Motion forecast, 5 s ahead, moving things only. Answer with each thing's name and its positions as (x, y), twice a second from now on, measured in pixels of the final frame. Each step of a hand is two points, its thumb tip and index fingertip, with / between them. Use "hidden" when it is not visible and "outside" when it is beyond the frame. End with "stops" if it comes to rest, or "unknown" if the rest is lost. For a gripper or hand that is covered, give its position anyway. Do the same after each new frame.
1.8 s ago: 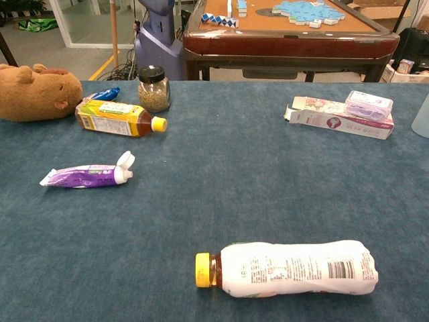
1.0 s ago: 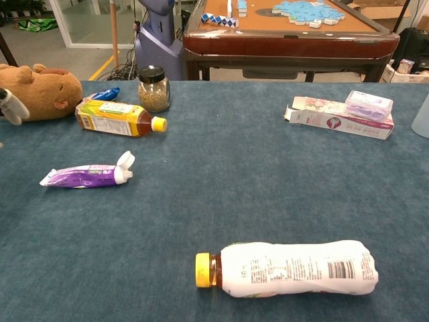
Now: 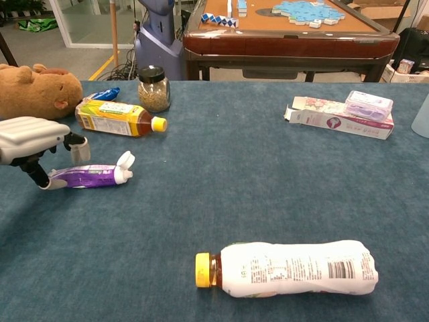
purple toothpaste tube with white flip cap: (90, 175) (91, 177) (90, 177) (92, 172) (96, 134) (123, 115) (144, 108) (152, 108) (146, 107) (137, 102) (132, 94)
left robot hand: (66, 183)/(78, 164) (71, 186)/(81, 168) (77, 189)/(78, 170) (81, 183)/(77, 166) (85, 146)/(80, 127) (110, 130)/(113, 106) (130, 124)/(136, 98) (138, 124)/(143, 98) (132, 122)/(137, 96) (123, 114)/(127, 90) (119, 105)/(122, 83)
right robot hand: outside outside outside outside outside (319, 90)/(292, 0) (274, 108)/(229, 20) (234, 131)/(177, 52) (234, 143)/(182, 71) (241, 146)/(193, 78) (240, 147)/(196, 80)

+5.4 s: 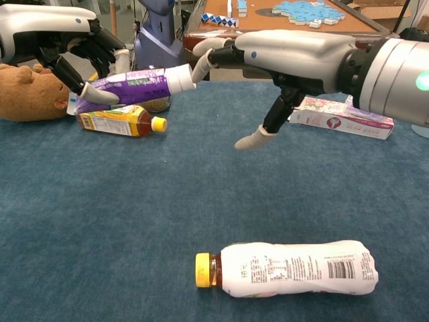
purple toothpaste tube with white flip cap: (131, 88) (129, 82) (137, 83) (145, 72) (150, 63) (150, 63) (151, 62) (153, 61) (143, 66) (123, 101) (111, 152)
left robot hand: (119, 100)/(121, 76) (112, 98)/(114, 71) (121, 100)/(123, 72) (130, 89)/(129, 61) (135, 81)/(134, 52) (137, 82)/(135, 52) (141, 83)/(137, 53) (144, 81)/(139, 52) (134, 85)/(128, 56) (115, 115)/(110, 89) (103, 160)/(103, 141)
right robot hand: (236, 146)/(194, 81) (239, 116)/(196, 40) (202, 53)/(169, 0) (156, 5)/(145, 0) (132, 1)/(130, 0) (124, 0)/(125, 0) (124, 0)/(124, 0) (125, 0)/(125, 0) outside outside outside

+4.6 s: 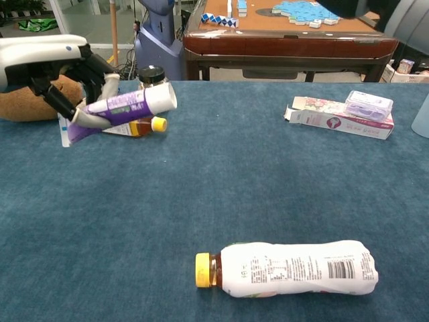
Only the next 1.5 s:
purple toothpaste tube with white flip cap: (119, 111) (109, 162) (109, 176) (105, 184)
left robot hand: (111, 124)/(107, 99) (101, 168)/(102, 152) (82, 154)/(90, 149) (2, 114)/(16, 99)

